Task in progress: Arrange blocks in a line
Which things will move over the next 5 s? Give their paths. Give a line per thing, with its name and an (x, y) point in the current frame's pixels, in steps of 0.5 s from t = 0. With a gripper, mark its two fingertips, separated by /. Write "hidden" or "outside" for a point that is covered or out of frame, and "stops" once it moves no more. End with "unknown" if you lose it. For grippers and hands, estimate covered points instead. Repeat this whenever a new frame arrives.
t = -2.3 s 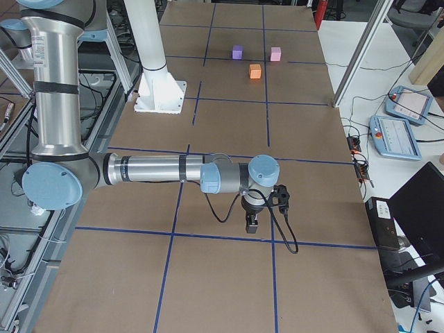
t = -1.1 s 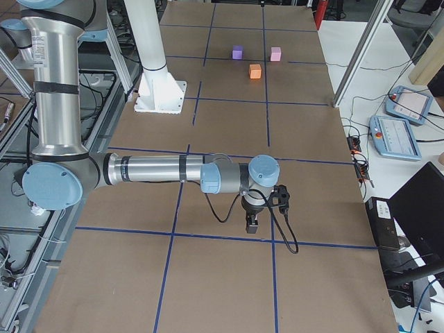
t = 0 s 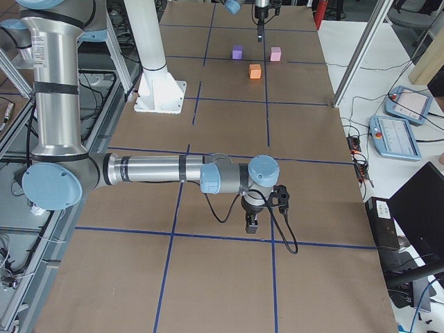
orange block: (255, 71) (255, 71) (255, 71) (255, 71) (255, 71) (255, 71) (255, 71) (259, 55) (268, 34) (265, 36) (261, 39)
green tool: hidden hidden hidden hidden hidden (425, 160) (412, 164) (404, 166) stops
robot's left gripper: (253, 48)/(252, 55) (249, 57)/(248, 65) (250, 60)/(251, 68) (252, 63)/(253, 71) (253, 65)/(254, 74) (252, 68)/(253, 76) (252, 69)/(252, 74) (255, 52)/(256, 56) (266, 33)/(266, 38) (261, 35)/(260, 40) (256, 38)/(257, 42)

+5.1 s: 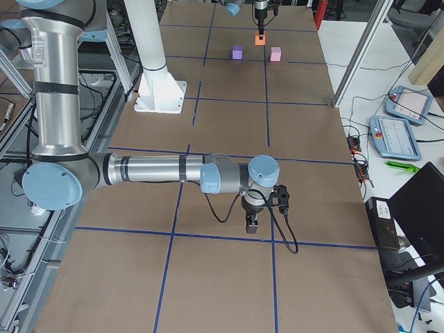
orange block: (260, 39) (256, 46) (254, 51) stops
robot's left gripper: (256, 39)/(256, 43) (251, 48)/(252, 51) (251, 50)/(251, 54) (251, 49)/(251, 54) (251, 47)/(251, 54) (254, 39)/(253, 46) (262, 8)/(259, 15) outside/(251, 5) outside/(243, 3) stops

